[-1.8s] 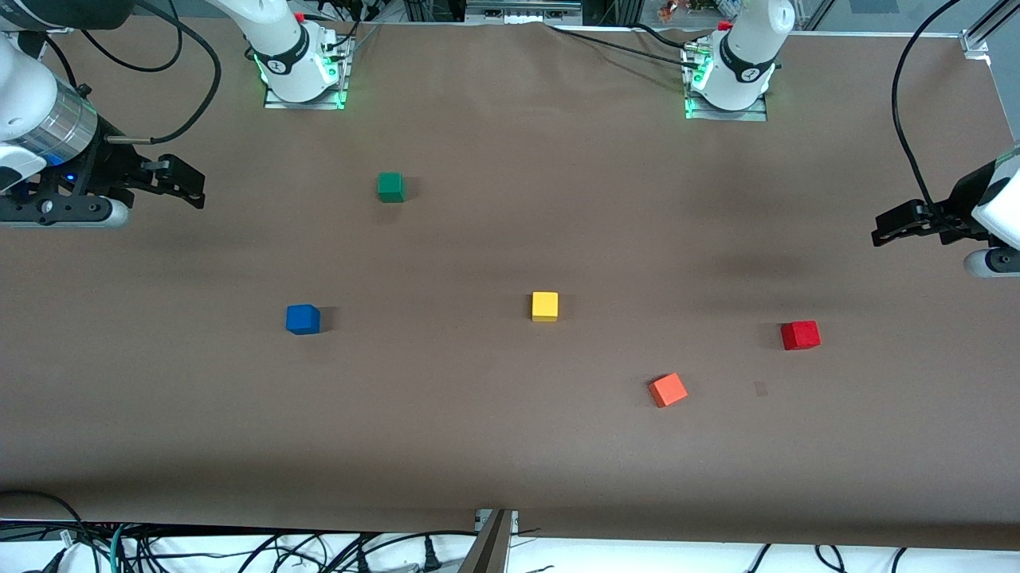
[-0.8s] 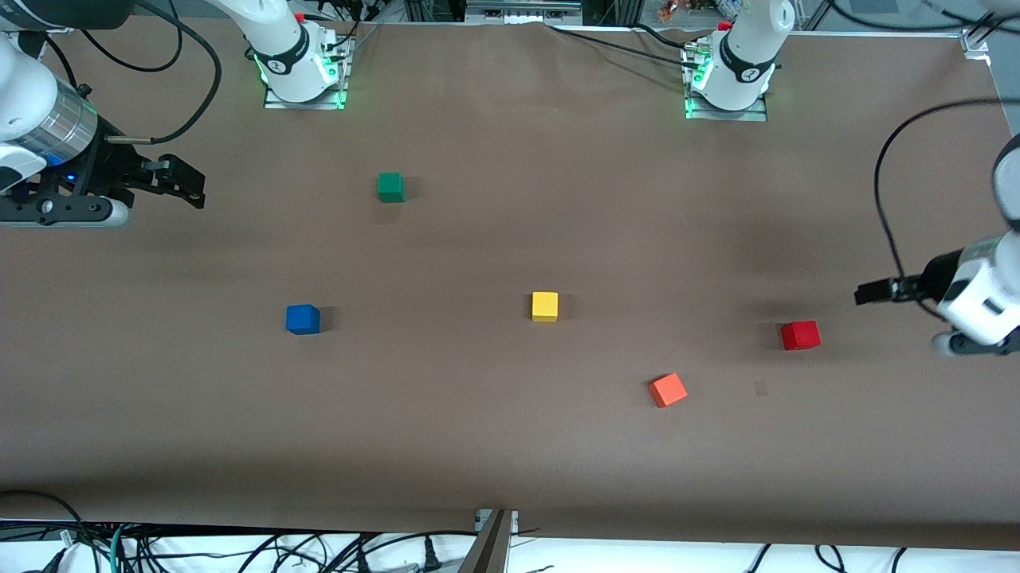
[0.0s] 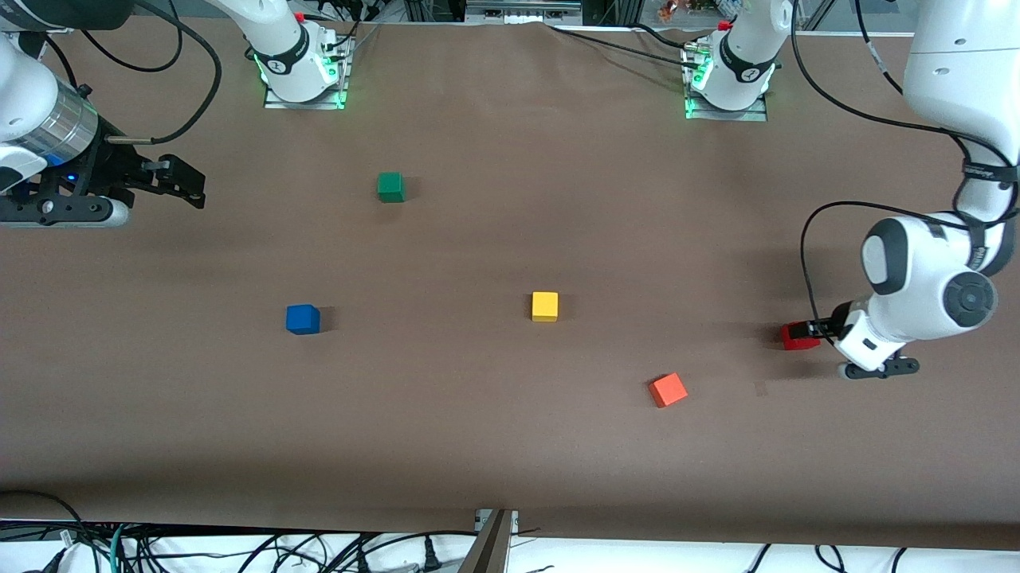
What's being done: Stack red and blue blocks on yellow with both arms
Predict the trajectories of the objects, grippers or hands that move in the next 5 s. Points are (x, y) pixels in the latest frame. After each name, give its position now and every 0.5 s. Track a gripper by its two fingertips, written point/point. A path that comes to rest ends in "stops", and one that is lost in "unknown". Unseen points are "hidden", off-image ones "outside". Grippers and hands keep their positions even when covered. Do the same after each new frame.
red block: (800, 334) (800, 334) (800, 341) (769, 352) (646, 324) (560, 298) (545, 295) stops
robot's left gripper: (792, 335)/(835, 330) (779, 331)/(819, 327) (785, 332)/(809, 330) (762, 349)/(789, 348) (622, 322)/(650, 320) (545, 289)/(572, 290) (531, 286)/(557, 287) (529, 288)/(555, 290) (525, 292)/(560, 295) (560, 325)/(611, 323) (695, 347)/(750, 333)
robot's right gripper: (135, 202)/(199, 203) (135, 202)/(199, 203) (135, 202)/(199, 203) (135, 202)/(199, 203) (135, 202)/(199, 203) (135, 202)/(201, 203) (136, 204)/(203, 204) (147, 209)/(211, 209) (169, 235)/(230, 234) (214, 292)/(267, 289) (254, 323)/(297, 322)

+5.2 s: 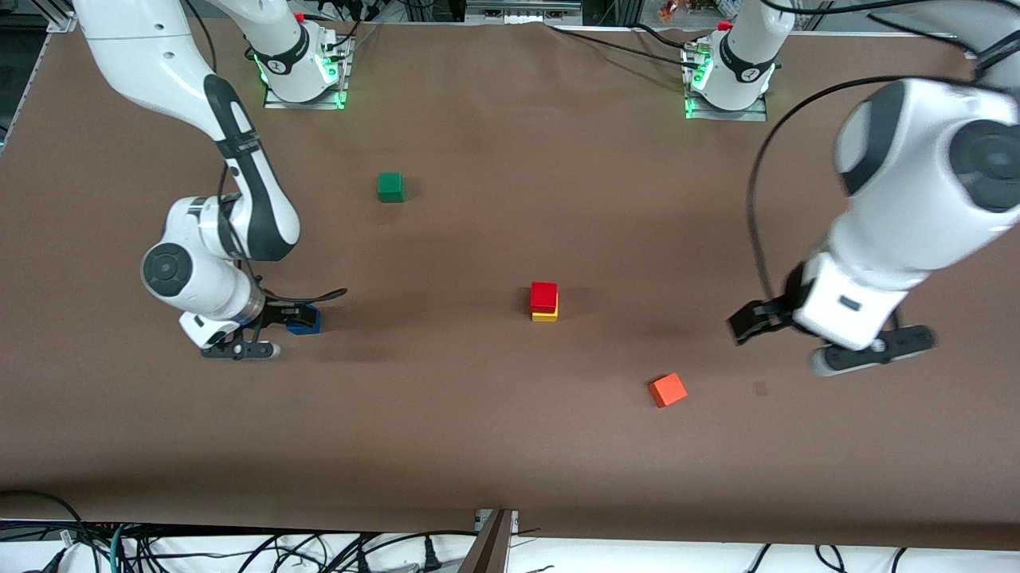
blue block: (303, 318) (305, 318) (336, 312) (390, 301) (508, 278) (546, 277) (544, 282) stops
robot's left gripper: (735, 338)/(793, 324) (851, 303)/(913, 293) (855, 276)/(917, 265) (871, 246)/(931, 233) (862, 246)/(920, 233) stops
robot's right gripper: (265, 323)/(307, 323) (283, 321)/(314, 321) (299, 321)/(323, 320) (377, 299)/(403, 302) (497, 279)/(524, 283) (528, 285)/(556, 286) (526, 289)/(553, 290) (525, 293)/(552, 294) (527, 294)/(554, 295) (520, 292)/(562, 294) (507, 290)/(555, 294)

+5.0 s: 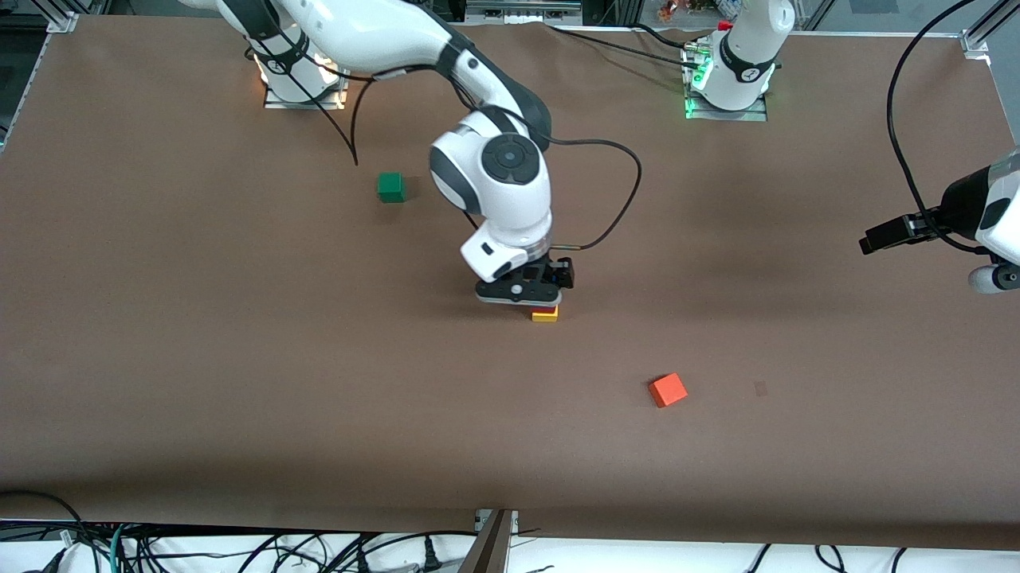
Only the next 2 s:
robot's right gripper: (507, 290)/(555, 294) (416, 264)/(471, 275) (276, 219)/(335, 226) (172, 161)/(230, 162) (124, 182)/(185, 181)

